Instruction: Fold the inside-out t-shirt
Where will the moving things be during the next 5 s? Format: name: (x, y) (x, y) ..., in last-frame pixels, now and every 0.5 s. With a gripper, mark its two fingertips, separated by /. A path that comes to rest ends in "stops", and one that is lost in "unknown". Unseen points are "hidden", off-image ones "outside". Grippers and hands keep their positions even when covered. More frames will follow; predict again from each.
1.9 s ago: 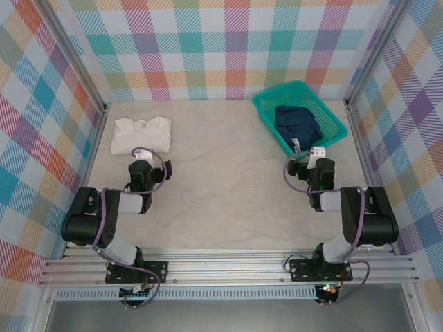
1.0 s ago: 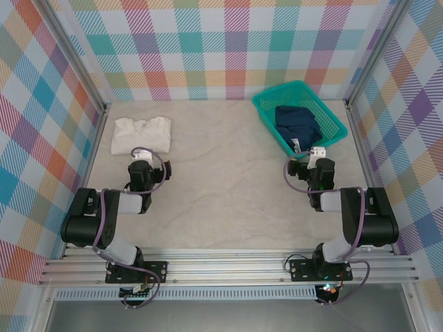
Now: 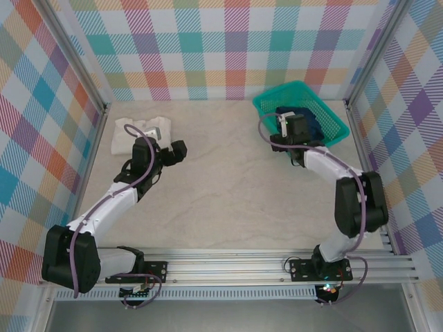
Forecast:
navy blue t-shirt: (298, 128) (305, 126) (309, 127) (313, 129) (318, 131) (284, 146) (250, 162) (229, 170) (227, 169) (226, 168) (226, 133)
teal plastic basket: (300, 119) (308, 117) (313, 119) (317, 122) (322, 124) (323, 124) stops
robot's left gripper: (159, 150)/(181, 144) (158, 155)/(180, 149) (159, 158)/(181, 152) (170, 155)/(192, 151) (169, 156)/(192, 152) (160, 155)/(184, 149) (141, 157)/(165, 147) (169, 162)/(190, 158) (192, 149)/(206, 147) (201, 137)/(201, 137) (147, 71)/(147, 71)
robot's right gripper: (277, 139)/(294, 135) (287, 143)/(293, 142) (292, 138)/(308, 137) (320, 127)/(343, 133) (321, 135)/(323, 136) (324, 85)/(326, 86) (247, 115)/(249, 115) (246, 161)/(264, 159) (228, 183)/(240, 178) (239, 156)/(239, 156) (285, 86)/(285, 86)

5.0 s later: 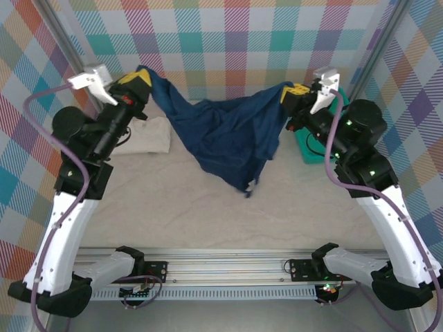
navy blue t-shirt: (226, 133) (230, 140) (223, 158) (238, 153) (241, 152) (242, 153) (234, 159) (228, 163) stops
robot's left gripper: (148, 71)/(148, 71) (101, 86)/(101, 86) (104, 70)/(104, 70) (157, 109)/(174, 106) (178, 164)/(192, 160) (200, 191)/(201, 191) (173, 202)/(184, 202) (225, 205)/(232, 216) (234, 213)/(234, 215) (235, 208)/(235, 208) (232, 199)/(232, 199)
robot's right gripper: (285, 86)/(285, 86) (324, 93)/(324, 93) (303, 72)/(304, 72) (274, 114)/(288, 112) (263, 167)/(278, 166) (265, 178)/(277, 180) (250, 188)/(261, 188) (265, 171)/(277, 173) (267, 174)/(279, 176) (266, 180)/(278, 182) (250, 197)/(261, 196)

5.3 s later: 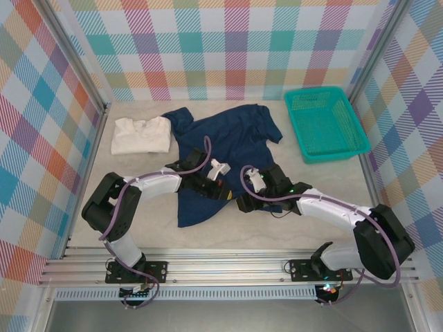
robot's left gripper: (230, 197)/(230, 197) (231, 196)/(231, 196) (231, 197)/(231, 197) (230, 197)/(231, 197) (230, 198)/(230, 198) (226, 196)/(231, 198) (232, 192)/(239, 199) (235, 185)/(235, 185) (234, 174)/(234, 174) (229, 166)/(229, 166) (231, 161)/(231, 161)
robot's right gripper: (239, 202)/(251, 196) (243, 200)/(247, 197) (245, 198)/(247, 196) (245, 198)/(247, 196) (246, 197)/(249, 196) (247, 194)/(247, 194) (246, 188)/(246, 188) (243, 192)/(253, 186) (222, 202)/(225, 197) (223, 182)/(227, 179) (221, 170)/(226, 167)

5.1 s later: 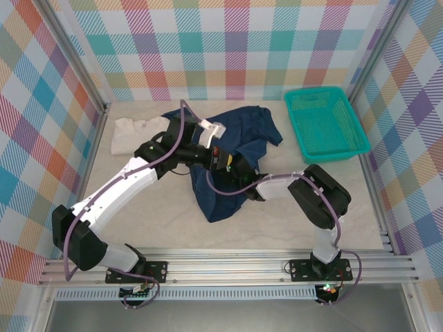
navy blue t-shirt: (228, 153) (228, 152) (228, 150) (227, 147) (226, 145) (225, 144) (224, 143) (221, 150) (218, 160) (214, 163) (220, 162)
robot's left gripper: (230, 159)/(231, 159) (226, 152)/(226, 152) (221, 150)/(222, 150) (232, 149)/(232, 149) (231, 148)/(231, 148) (239, 152)/(239, 152) (230, 148)/(230, 149) (192, 128)/(192, 128) (169, 130)/(169, 130) (172, 145)/(172, 144) (179, 166)/(182, 165)
robot's right gripper: (223, 167)/(229, 164) (221, 161)/(229, 157) (222, 165)/(231, 161) (220, 157)/(231, 151) (218, 158)/(230, 147) (213, 154)/(224, 142) (221, 151)/(232, 140) (233, 162)/(233, 162) (236, 168)/(236, 168) (225, 154)/(225, 154) (235, 124)/(235, 124)

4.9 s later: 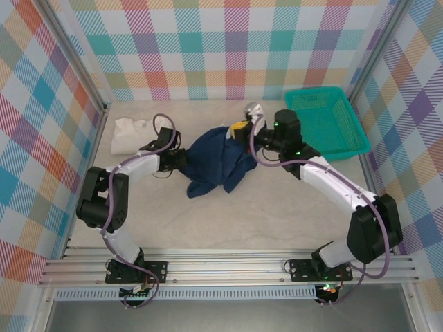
navy blue t-shirt: (219, 160) (226, 171) (225, 170) (232, 171) (235, 182) (236, 181) (233, 178) (224, 181) (221, 184) stops
robot's left gripper: (180, 161)/(180, 161) (188, 149)/(203, 146) (214, 147)/(214, 147) (187, 172)/(194, 169) (222, 170)/(233, 175) (231, 176)/(231, 176) (224, 138)/(224, 138) (222, 138)/(222, 139) (222, 140)/(222, 140) (220, 139)/(220, 139) (201, 134)/(202, 134)
robot's right gripper: (231, 128)/(231, 128) (233, 135)/(233, 135) (239, 133)/(239, 133) (256, 145)/(256, 145) (262, 169)/(262, 169) (264, 170)/(264, 170) (271, 140)/(271, 140) (251, 167)/(263, 159) (205, 178)/(216, 165) (213, 154)/(217, 151) (244, 133)/(244, 133)

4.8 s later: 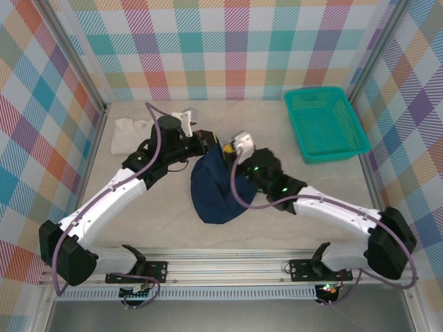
navy blue t-shirt: (221, 186) (220, 189) (220, 189) (216, 187) (213, 186) (209, 184) (210, 183) (219, 175) (223, 176) (227, 179) (228, 183)
robot's left gripper: (213, 136)/(214, 136) (195, 137)/(195, 137) (181, 180)/(193, 174) (194, 177)/(200, 174) (197, 162)/(197, 162) (201, 148)/(201, 148) (199, 146)/(203, 145) (200, 171)/(211, 168) (194, 164)/(194, 164) (189, 168)/(201, 167) (223, 171)/(229, 174)
robot's right gripper: (226, 147)/(226, 147) (217, 161)/(225, 155) (211, 171)/(220, 164) (212, 173)/(221, 165) (212, 178)/(222, 169) (207, 181)/(216, 172) (208, 163)/(208, 163) (222, 149)/(222, 149) (243, 137)/(243, 137) (238, 150)/(238, 150) (239, 160)/(239, 160)

